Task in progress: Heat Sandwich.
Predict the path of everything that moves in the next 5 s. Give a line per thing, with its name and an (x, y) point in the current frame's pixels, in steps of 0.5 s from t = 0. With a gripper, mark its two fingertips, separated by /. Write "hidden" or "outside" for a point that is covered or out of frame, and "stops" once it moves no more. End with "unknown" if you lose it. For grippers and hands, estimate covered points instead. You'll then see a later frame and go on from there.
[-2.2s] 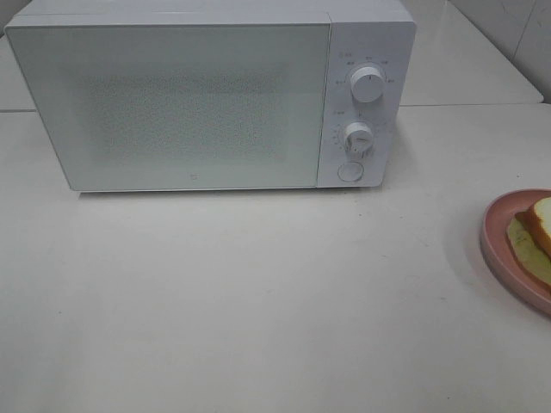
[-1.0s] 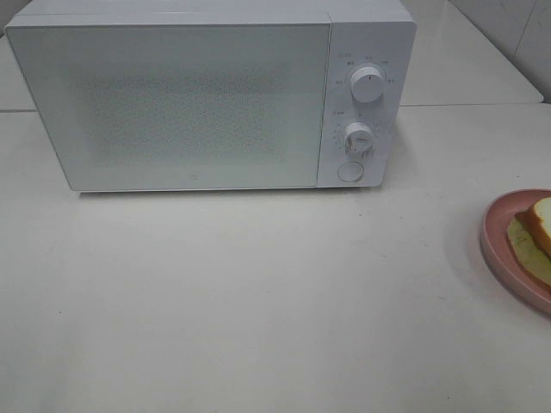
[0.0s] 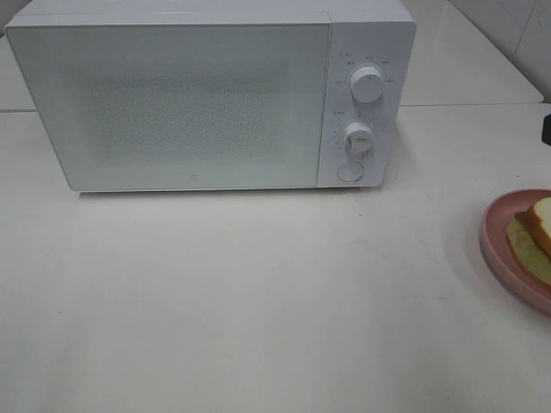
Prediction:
black robot gripper: outside outside outside (440, 145)/(447, 138) (392, 171)/(399, 167) (375, 169)/(384, 166) (359, 166)/(368, 165) (349, 166)/(357, 166) (364, 168)/(369, 164) (371, 175)/(372, 167) (363, 179)/(364, 171)

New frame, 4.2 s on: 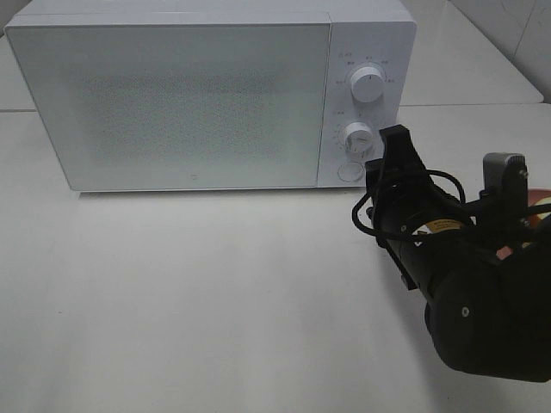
white microwave door: (182, 107) (182, 107) (182, 107) (182, 107) (182, 107) (182, 107) (182, 107) (176, 123) (147, 161) (97, 198) (89, 204)
black robot gripper: (375, 173)/(377, 164) (368, 177)/(369, 169) (360, 180)/(361, 173) (352, 184)/(353, 177) (352, 178)/(353, 171) (351, 176)/(352, 169) (349, 175)/(350, 168) stops

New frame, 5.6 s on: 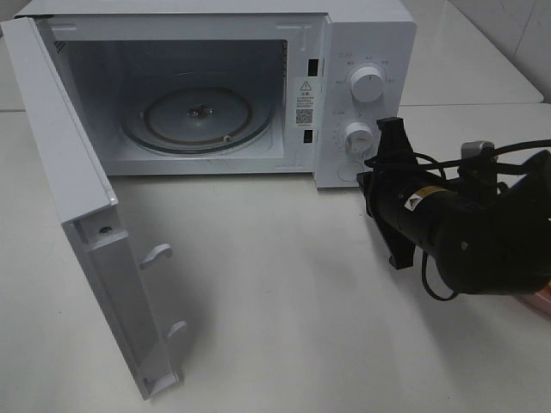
black robot gripper: (361, 183)/(362, 176) (363, 206)/(365, 198) (364, 236)/(371, 226) (382, 243)/(393, 231) (417, 248)/(441, 234) (451, 253)/(489, 237) (477, 259)/(522, 241) (486, 267)/(528, 246) (473, 281)/(522, 256) (466, 293)/(528, 272) (477, 289)/(518, 273)

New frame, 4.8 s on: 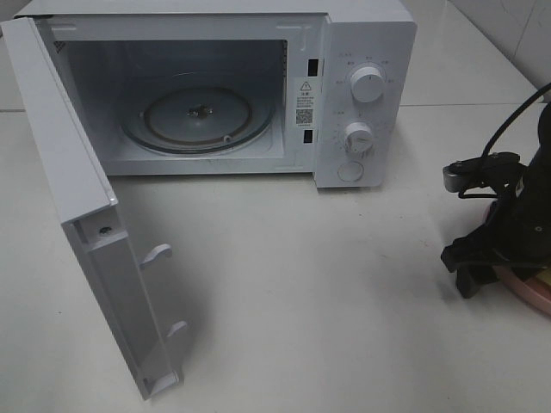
pink plate with sandwich: (548, 251) (549, 256) (549, 259) (548, 263) (546, 268) (543, 252) (534, 251) (517, 247) (494, 248) (456, 254) (387, 239)
black robot gripper: (466, 294)/(525, 274) (494, 281)/(507, 271) (492, 285)/(506, 275) (490, 289)/(504, 278) (486, 302)/(500, 289) (486, 301)/(498, 286) (484, 306)/(496, 290) (473, 301)/(483, 280) (456, 297)/(463, 267) (448, 280)/(450, 241) (408, 257)/(405, 204)

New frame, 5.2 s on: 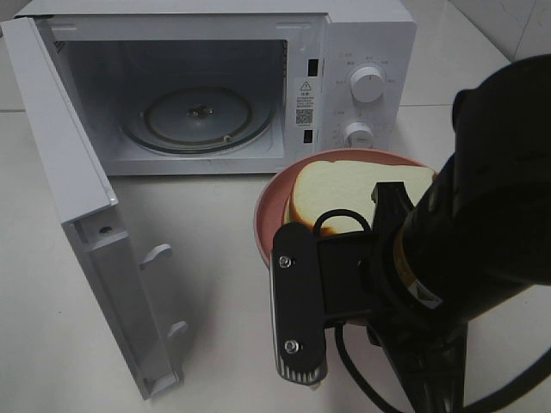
pink plate with sandwich: (363, 234) (341, 230) (311, 230) (292, 224) (303, 213) (289, 207) (254, 189) (233, 179) (211, 168) (203, 150) (194, 135)
black robot gripper: (395, 250)/(390, 191) (380, 243)/(370, 187) (361, 231)/(347, 180) (344, 222)/(329, 175) (354, 210)/(342, 165) (341, 203)/(329, 158) (301, 181)/(290, 142) (276, 170)/(264, 133) (251, 158)/(238, 124) (235, 148)/(227, 118) (220, 140)/(215, 114)

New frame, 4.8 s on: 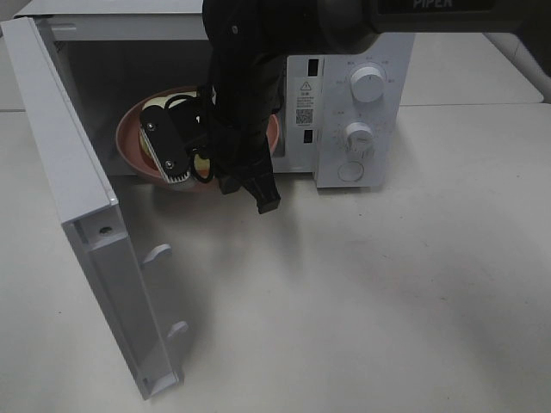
pink plate with sandwich: (197, 138) (190, 129) (188, 120) (195, 108) (196, 117) stops
black robot gripper: (225, 142)/(220, 114) (212, 137)/(209, 113) (209, 131)/(207, 110) (216, 127)/(214, 108) (216, 139)/(215, 123) (215, 153)/(215, 114) (230, 162)/(231, 125) (244, 172)/(247, 136) (267, 189)/(273, 158) (300, 217)/(315, 194) (347, 242)/(376, 232)

